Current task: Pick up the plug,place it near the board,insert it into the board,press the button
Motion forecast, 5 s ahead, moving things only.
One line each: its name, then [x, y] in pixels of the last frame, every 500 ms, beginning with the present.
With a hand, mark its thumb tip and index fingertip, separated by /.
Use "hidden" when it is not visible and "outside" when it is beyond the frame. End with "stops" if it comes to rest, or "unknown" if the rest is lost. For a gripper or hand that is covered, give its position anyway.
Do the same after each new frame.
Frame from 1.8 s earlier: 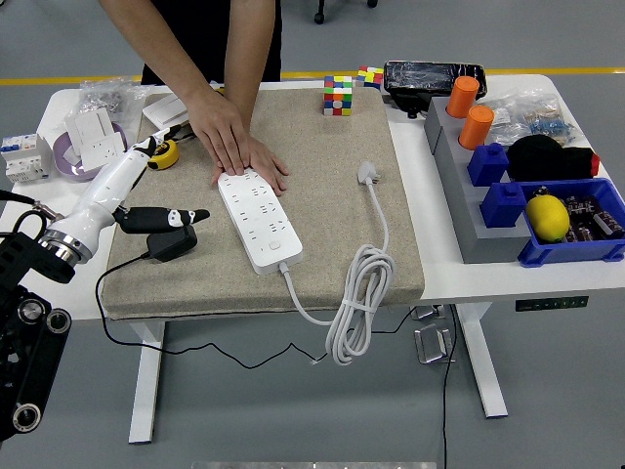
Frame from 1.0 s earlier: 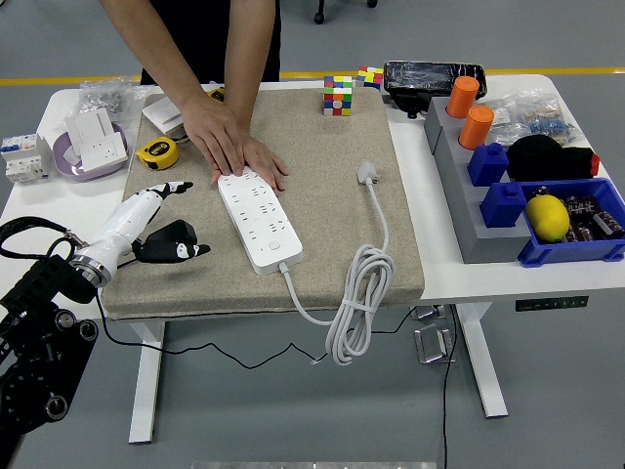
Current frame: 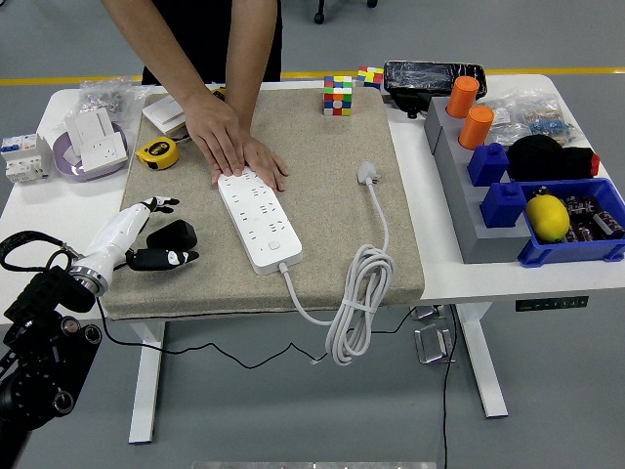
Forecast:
black power adapter plug: [172, 241] [172, 241] [172, 241] [173, 240] [172, 237] [186, 205] [237, 212] [258, 215] [240, 213] [233, 211] [230, 208]
white and black robot hand: [198, 255]/[179, 201] [195, 260]/[177, 212] [192, 256]/[173, 215] [190, 247]/[169, 228] [189, 242]/[168, 225] [206, 211]/[186, 189] [255, 221]/[239, 192] [277, 226]/[262, 194] [259, 222]/[244, 192] [252, 218]/[236, 191] [249, 215]/[234, 190]

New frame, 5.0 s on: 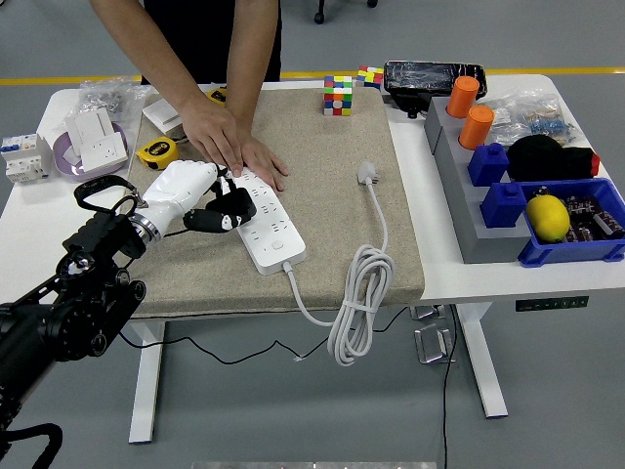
white and black robot hand: [249, 215]/[234, 190] [250, 218]/[234, 191] [247, 222]/[231, 194] [246, 225]/[229, 196] [248, 224]/[231, 196] [257, 221]/[242, 180] [226, 141]/[203, 110] [244, 182]/[227, 164] [259, 211]/[244, 199] [273, 218]/[255, 200] [291, 221]/[270, 199]

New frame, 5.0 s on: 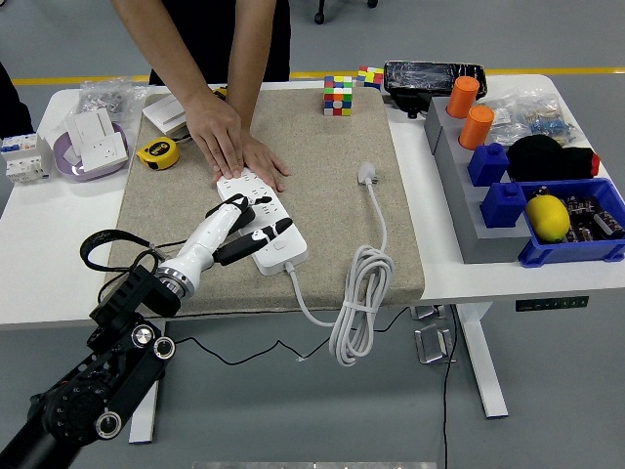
white and black robot hand: [291, 221]/[270, 199] [302, 230]/[282, 205] [318, 223]/[300, 190] [336, 234]/[316, 187] [307, 272]/[317, 235] [288, 278]/[307, 245] [273, 273]/[289, 240] [266, 275]/[282, 242] [267, 278]/[282, 244] [267, 281]/[284, 244] [266, 283]/[283, 245]

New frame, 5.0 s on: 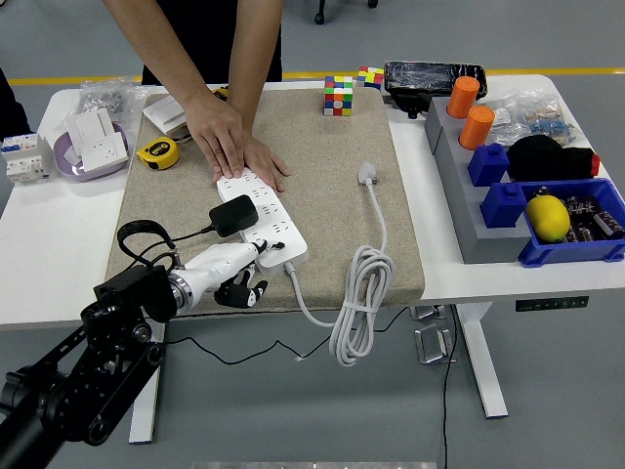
white and black robot hand: [266, 283]/[283, 245] [257, 237]/[253, 205] [226, 187]/[211, 162] [103, 130]/[124, 116] [21, 112]/[79, 110] [117, 146]/[147, 121] [251, 226]/[244, 160] [262, 265]/[274, 219] [260, 275]/[277, 239] [261, 279]/[277, 244] [263, 281]/[279, 245]
human hand on the left: [240, 138]/[243, 169] [243, 167]/[252, 191] [246, 191]/[260, 209] [244, 196]/[265, 210] [245, 196]/[265, 209] [252, 154]/[258, 178] [252, 131]/[245, 160] [253, 134]/[245, 162] stops

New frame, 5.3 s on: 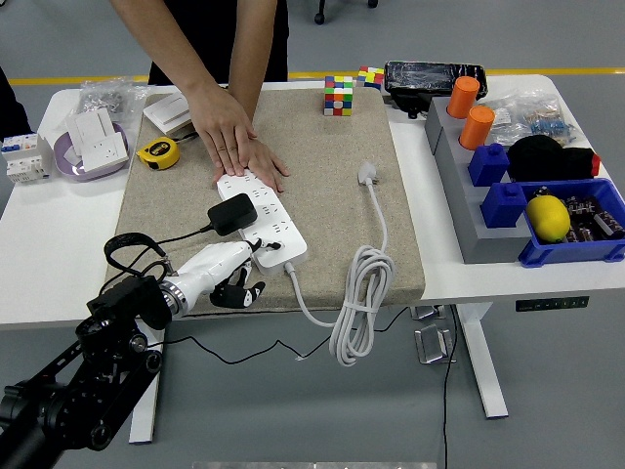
black power adapter plug: [231, 214] [231, 214] [231, 214] [231, 214] [231, 214] [231, 214] [231, 214] [231, 214] [231, 215] [230, 213] [221, 202]
white and black robot hand: [263, 284]/[279, 246] [261, 278]/[276, 240] [260, 207]/[271, 177] [279, 174]/[269, 136] [267, 204]/[250, 158] [256, 228]/[245, 179] [251, 227]/[240, 188] [246, 229]/[232, 195] [241, 231]/[228, 199] [239, 229]/[225, 197] [230, 218]/[215, 187]

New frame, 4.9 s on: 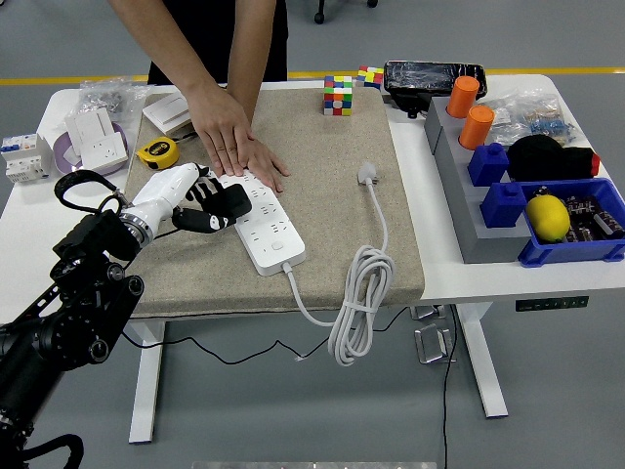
black power adapter plug: [227, 204] [199, 192] [173, 221] [175, 231] [176, 236] stops
white and black robot hand: [235, 221]/[221, 190] [210, 209]/[192, 179] [185, 235]/[166, 210] [189, 241]/[170, 212] [196, 214]/[172, 184] [171, 159]/[166, 146] [106, 136]/[146, 140] [67, 139]/[134, 145] [63, 140]/[137, 147] [67, 138]/[138, 146] [68, 137]/[140, 146]
human hand on the left: [252, 138]/[244, 165] [253, 139]/[244, 166] [252, 139]/[244, 165] [253, 139]/[244, 166] [252, 139]/[244, 166] [248, 124]/[242, 150] [188, 68]/[184, 79] [149, 49]/[147, 54] [146, 62]/[146, 70] [144, 68]/[145, 76] [145, 70]/[146, 78]
human hand on the right: [213, 183]/[271, 193] [213, 183]/[271, 193] [212, 183]/[271, 193] [212, 183]/[271, 193] [212, 183]/[271, 193] [212, 183]/[271, 193] [218, 160]/[274, 181] [267, 88]/[293, 99] [309, 65]/[318, 64] [297, 80]/[309, 82] [292, 79]/[303, 81]

